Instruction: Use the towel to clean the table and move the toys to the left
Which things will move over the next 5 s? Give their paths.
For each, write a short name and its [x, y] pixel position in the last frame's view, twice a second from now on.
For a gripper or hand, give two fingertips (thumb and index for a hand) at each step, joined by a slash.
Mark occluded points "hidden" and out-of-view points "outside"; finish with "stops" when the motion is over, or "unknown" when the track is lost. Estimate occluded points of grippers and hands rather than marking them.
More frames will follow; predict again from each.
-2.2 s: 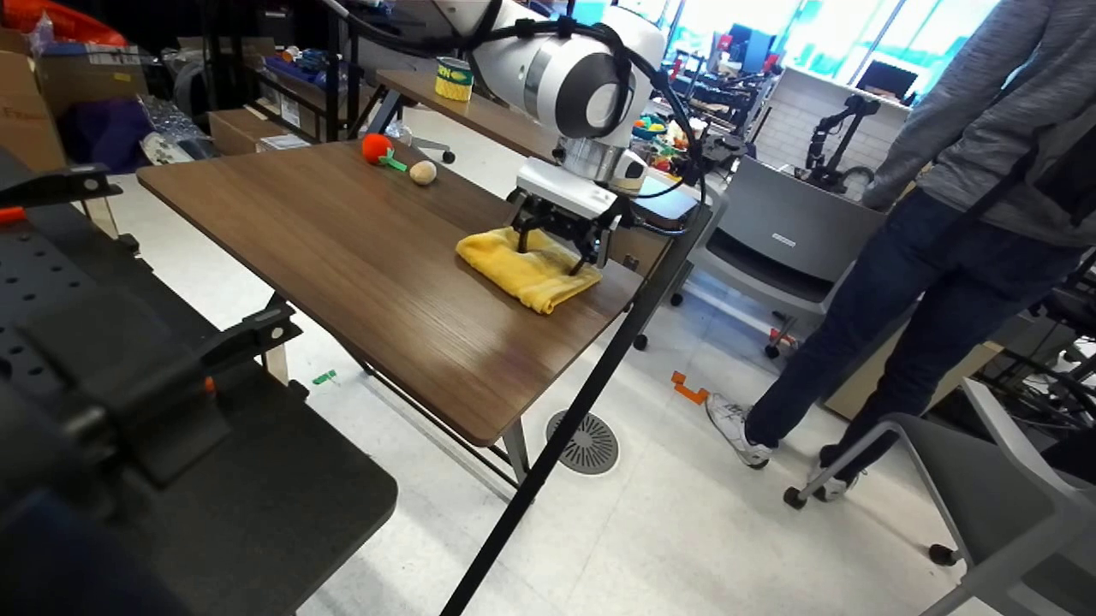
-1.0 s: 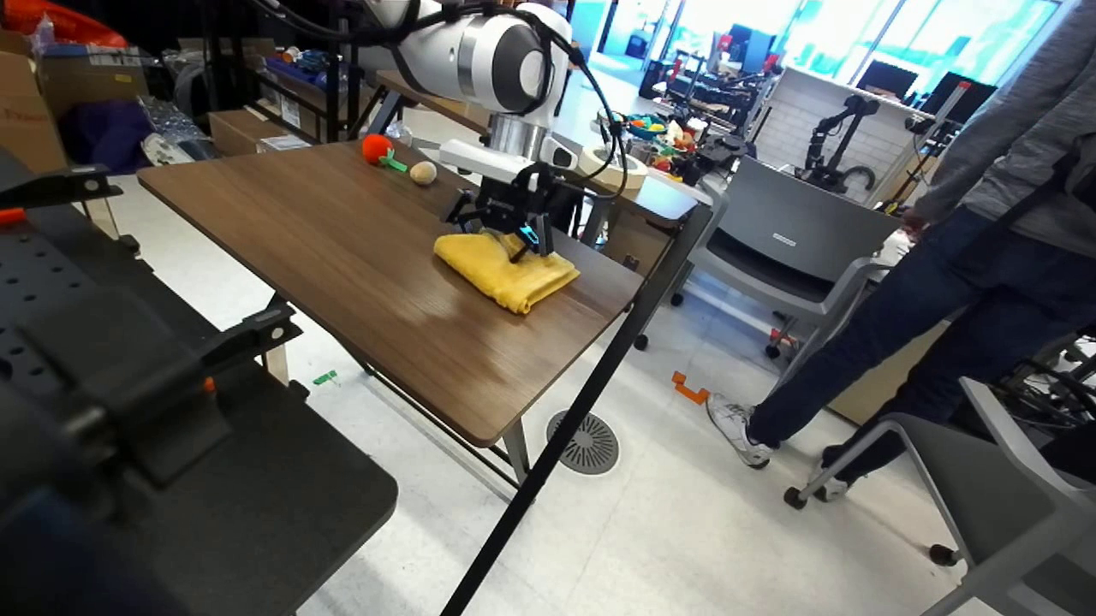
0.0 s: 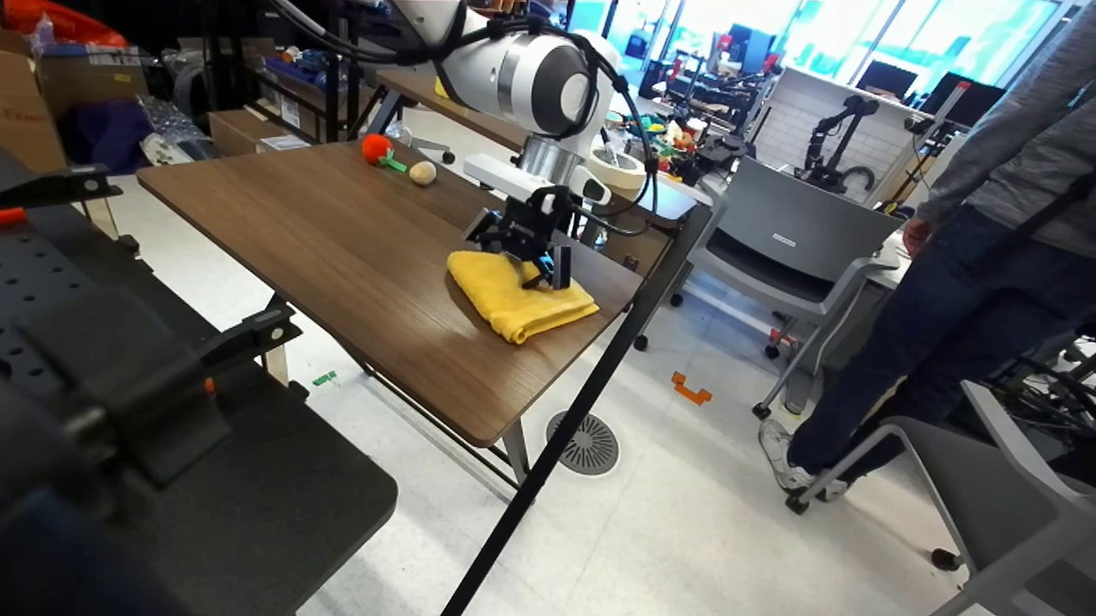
yellow towel: [521, 294] [496, 270] [483, 260] [493, 265] [500, 267] [500, 267] [500, 269] [496, 270] [486, 269] [489, 275] [497, 296]
human hand on the right: [920, 255]/[909, 258] [929, 264]/[919, 270] [968, 262]/[959, 270] outside outside outside outside outside outside outside outside
gripper: [526, 310]/[481, 285] [508, 282]/[454, 271] [491, 263]/[434, 258] [512, 272]/[453, 265] [514, 257]/[455, 253] [530, 269]/[467, 259] [520, 277]/[459, 264] [502, 310]/[443, 293] [496, 303]/[435, 291] [510, 298]/[447, 298] [514, 317]/[448, 319]

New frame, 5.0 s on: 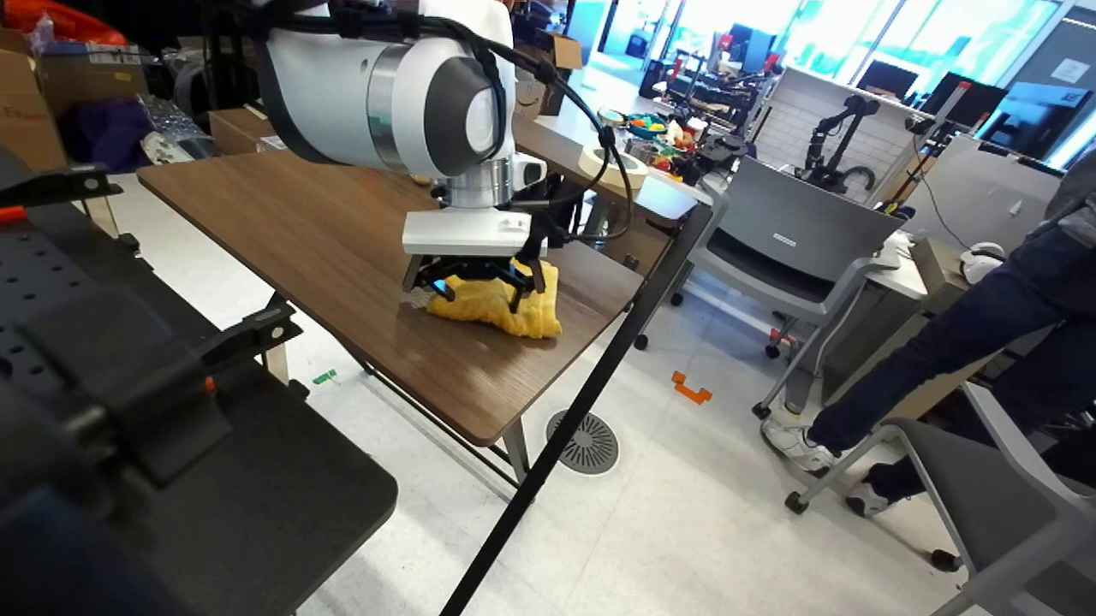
yellow towel: [497, 296] [463, 272] [427, 250] [440, 265] [484, 296] [452, 282] [366, 242] [408, 255] [469, 276] [530, 298] [522, 271]
human hand on the right: outside outside [950, 261]/[940, 270] [929, 261]/[920, 270] [926, 267]/[916, 274] [925, 272]/[913, 275] outside outside outside [974, 275]/[962, 282] [942, 272]/[931, 284]
gripper: [514, 317]/[448, 319] [506, 307]/[442, 318] [436, 260]/[380, 286] [486, 278]/[426, 302] [549, 338]/[482, 353] [519, 322]/[454, 338] [437, 263]/[383, 291] [422, 258]/[372, 290] [541, 348]/[478, 373] [576, 343]/[510, 354] [567, 286]/[510, 292]

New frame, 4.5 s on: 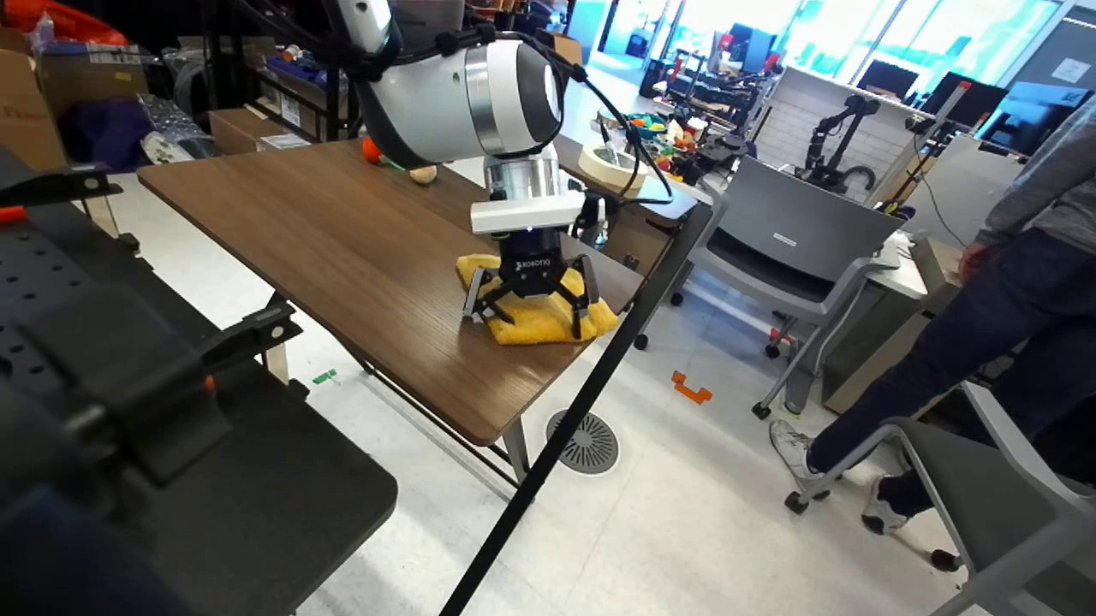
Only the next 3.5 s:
yellow towel: [534, 299] [521, 269] [507, 238] [550, 268] [532, 266] [459, 237] [398, 232] [391, 236]
human hand on the right: [974, 275]/[962, 282] [940, 272]/[929, 284] [905, 269]/[895, 286] [904, 267]/[898, 278] [921, 261]/[914, 270] [931, 252]/[921, 262] [924, 262]/[916, 271] [921, 262]/[913, 272]
gripper: [577, 339]/[511, 350] [565, 283]/[508, 289] [529, 258]/[475, 269] [581, 298]/[522, 303] [575, 304]/[517, 313] [507, 259]/[458, 282] [458, 244]/[417, 273] [472, 184]/[421, 220]

